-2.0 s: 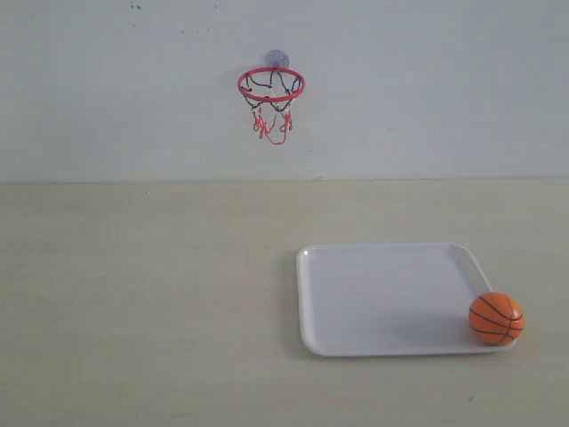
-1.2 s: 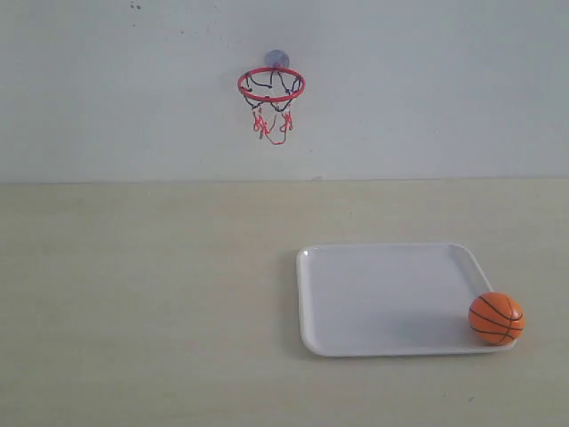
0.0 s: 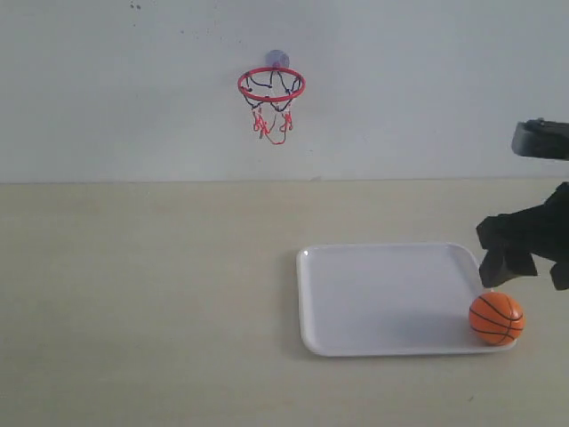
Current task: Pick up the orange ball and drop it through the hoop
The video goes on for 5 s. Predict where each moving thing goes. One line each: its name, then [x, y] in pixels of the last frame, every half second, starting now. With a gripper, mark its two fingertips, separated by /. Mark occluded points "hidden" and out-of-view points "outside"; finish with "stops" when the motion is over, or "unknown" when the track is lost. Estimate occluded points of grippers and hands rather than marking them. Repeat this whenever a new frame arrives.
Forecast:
small orange basketball: [496, 318] [496, 318] [496, 319] [495, 319] [479, 260] [394, 80] [309, 57] [277, 46] [275, 46] [269, 62] [252, 151]
robot's right gripper: [489, 334]/[558, 336] [470, 363]/[535, 366] [465, 366]/[528, 368] [471, 373]/[519, 374] [469, 323]/[518, 323] [358, 128]/[397, 136] [286, 102]/[320, 108] [254, 105]/[287, 109] [255, 104]/[288, 103] [256, 99]/[289, 94] [250, 99]/[295, 92]

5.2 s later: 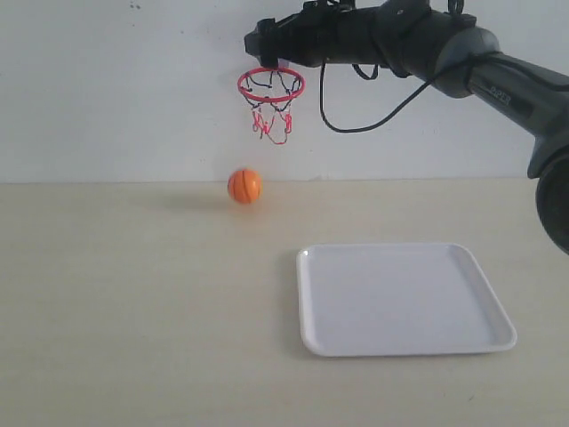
small orange basketball: [244, 186] [197, 233] [150, 279] [114, 338] [72, 425] hidden hidden hidden hidden hidden hidden
robot's right gripper: [249, 99]/[295, 94] [290, 169]/[322, 167] [363, 128]/[363, 128] [390, 200]/[390, 200] [385, 421]/[385, 421] outside outside outside outside outside outside

